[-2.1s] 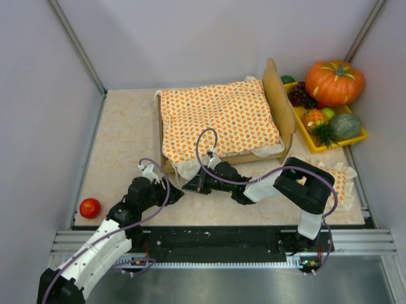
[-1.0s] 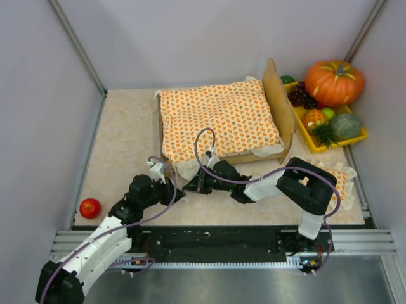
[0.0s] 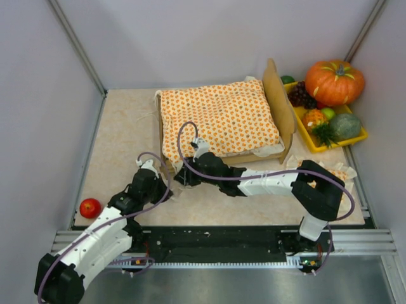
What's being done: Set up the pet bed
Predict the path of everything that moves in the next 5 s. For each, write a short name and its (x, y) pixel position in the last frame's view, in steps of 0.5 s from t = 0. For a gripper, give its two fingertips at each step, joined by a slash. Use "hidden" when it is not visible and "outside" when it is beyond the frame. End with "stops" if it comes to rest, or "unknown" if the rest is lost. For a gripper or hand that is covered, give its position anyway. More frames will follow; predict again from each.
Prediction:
robot's left gripper: (172, 193)/(172, 193) (168, 192)/(168, 192) (168, 193)/(168, 193) (168, 192)/(168, 192) (169, 181)/(169, 181) (180, 176)/(180, 176) (188, 175)/(188, 175) (193, 179)/(193, 179) stops
robot's right gripper: (175, 177)/(179, 176) (178, 183)/(183, 182) (176, 181)/(182, 180) (179, 179)/(179, 179) (179, 180)/(179, 180) (180, 184)/(180, 184) (179, 187)/(180, 186) (185, 189)/(191, 186) (196, 188)/(202, 187) (192, 182)/(197, 182) (192, 178)/(194, 179)

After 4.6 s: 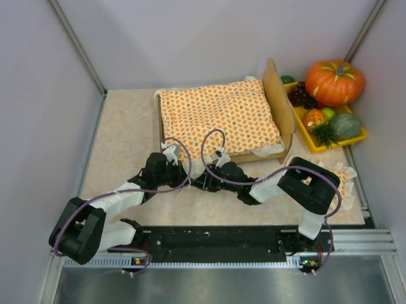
robot's left gripper: (192, 180)/(192, 180) (193, 180)/(193, 180) (185, 179)/(193, 180) (173, 191)/(185, 191) (174, 193)/(184, 193) (181, 193)/(181, 193) (166, 183)/(166, 183) (148, 177)/(148, 177) (121, 161)/(121, 161) (107, 142)/(107, 142) (104, 132)/(104, 132)
robot's right gripper: (192, 182)/(196, 183) (192, 178)/(193, 178) (196, 179)/(196, 179) (198, 181)/(198, 181) (198, 180)/(198, 180) (198, 181)/(198, 181) (198, 191)/(198, 191) (200, 172)/(200, 172) (190, 180)/(190, 180) (195, 188)/(195, 188) (198, 183)/(198, 183)

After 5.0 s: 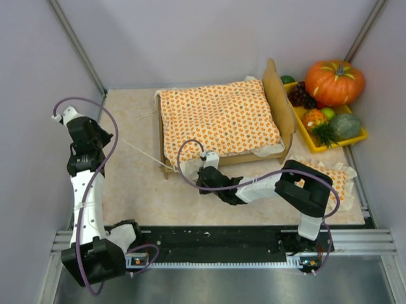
wooden pet bed frame: (226, 123) (226, 123) (226, 123) (226, 123) (226, 123) (226, 123) (226, 123) (226, 123) (226, 123) (223, 123) (206, 131)
orange-patterned mattress with ties: (218, 123) (218, 123) (218, 123) (218, 123) (218, 123) (218, 123) (218, 123) (218, 123) (218, 123) (216, 122) (201, 131)
robot's left gripper: (104, 132)/(104, 132) (97, 127)/(97, 127) (99, 126)/(99, 126) (133, 155)/(133, 155) (166, 179)/(166, 179) (177, 184)/(177, 184) (165, 176)/(177, 173) (153, 148)/(172, 145) (151, 138)/(170, 134) (151, 144)/(170, 143) (176, 150)/(195, 151)
robot's right gripper: (197, 182)/(197, 182) (195, 176)/(195, 176) (198, 177)/(198, 177) (192, 185)/(199, 183) (199, 188)/(208, 184) (206, 184)/(217, 181) (226, 166)/(239, 164) (272, 109)/(291, 112) (285, 111)/(296, 113) (283, 126)/(284, 126) (264, 135)/(265, 135)

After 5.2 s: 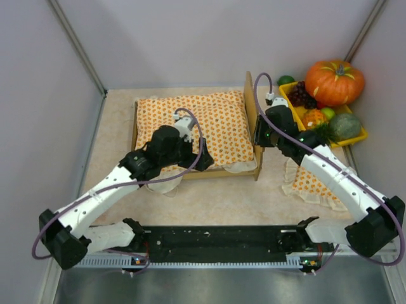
orange-patterned mattress with ties: (193, 136) (191, 136) (191, 136) (190, 135) (187, 134) stops
robot's left gripper: (194, 156)/(213, 161) (219, 153)/(232, 162) (224, 157)/(231, 162) (220, 149)/(220, 149) (205, 134)/(205, 134) (201, 134)/(201, 134) (197, 134)/(197, 134) (196, 136)/(196, 136) stops
robot's right gripper: (253, 137)/(260, 137) (254, 133)/(266, 134) (256, 134)/(268, 135) (252, 142)/(262, 141) (234, 155)/(243, 152) (225, 152)/(236, 148) (220, 140)/(232, 135) (224, 131)/(236, 125) (224, 135)/(235, 128) (226, 132)/(235, 124) (224, 125)/(226, 122)

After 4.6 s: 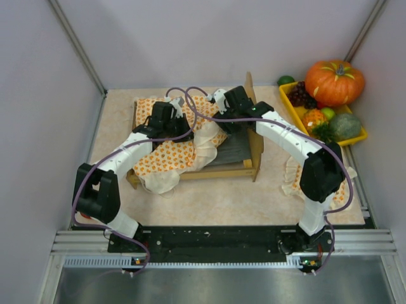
robot's left gripper: (196, 137)/(196, 137) (197, 138)/(197, 138) (197, 138)/(197, 138) (196, 137)/(196, 137) (191, 139)/(202, 137) (198, 155)/(209, 158) (210, 158)/(221, 162) (220, 150)/(224, 152) (209, 153)/(219, 158) (215, 153)/(224, 158) (221, 148)/(230, 153)
robot's right gripper: (225, 132)/(234, 123) (223, 123)/(224, 123) (222, 130)/(222, 130) (212, 148)/(212, 148) (214, 159)/(214, 159) (215, 150)/(215, 150) (216, 147)/(216, 147) (217, 146)/(217, 146) (219, 143)/(219, 143) stops

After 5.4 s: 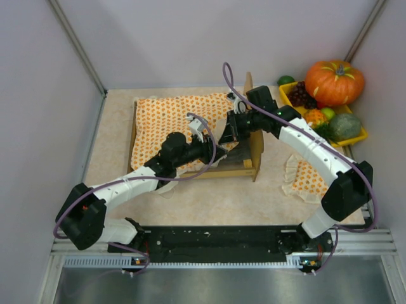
robot's left gripper: (224, 149)/(227, 151) (225, 152)/(225, 152) (225, 154)/(225, 154) (217, 147)/(217, 147) (214, 135)/(214, 135) (212, 135)/(212, 135) (210, 135)/(210, 135) stops
robot's right gripper: (220, 143)/(220, 143) (221, 142)/(221, 142) (222, 147)/(225, 147) (231, 152)/(237, 149) (224, 156)/(231, 152) (219, 149)/(224, 145) (229, 147)/(230, 146) (223, 154)/(228, 151) (216, 149)/(221, 144) (216, 149)/(216, 148) (219, 149)/(219, 149)

